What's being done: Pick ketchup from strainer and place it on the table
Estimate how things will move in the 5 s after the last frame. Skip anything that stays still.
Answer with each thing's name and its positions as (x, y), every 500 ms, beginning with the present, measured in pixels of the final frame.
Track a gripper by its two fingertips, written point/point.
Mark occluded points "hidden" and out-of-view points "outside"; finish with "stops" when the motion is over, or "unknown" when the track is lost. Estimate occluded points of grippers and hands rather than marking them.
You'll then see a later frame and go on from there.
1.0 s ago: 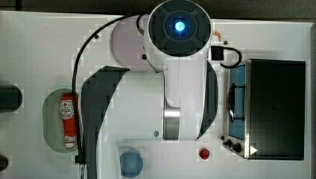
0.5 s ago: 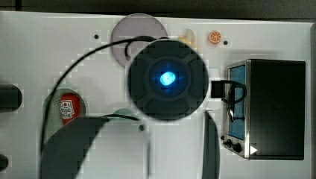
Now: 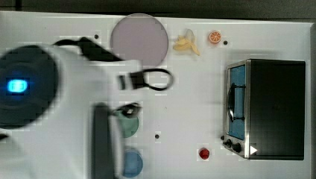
red ketchup bottle: hidden hidden (70, 119) (70, 119) (70, 119) hidden (69, 119) (81, 106) (98, 90) (125, 77) hidden
gripper: (126, 104)/(95, 85) (64, 114)/(33, 107) (51, 120)/(23, 118) (68, 120)/(45, 118) (77, 121)/(55, 121) (77, 112)/(56, 111) (72, 111)/(56, 110) (63, 117)/(47, 114) (55, 99)/(35, 95) (134, 67)/(115, 60) (207, 80)/(191, 71)

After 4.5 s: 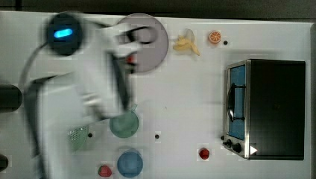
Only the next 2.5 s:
red ketchup bottle: (125, 77) hidden hidden hidden hidden (156, 101)
gripper: (130, 67)/(111, 61) (205, 79)/(189, 70) (201, 91)/(187, 83) (173, 103)/(159, 98) (172, 103)/(153, 96) (182, 86)/(160, 78)

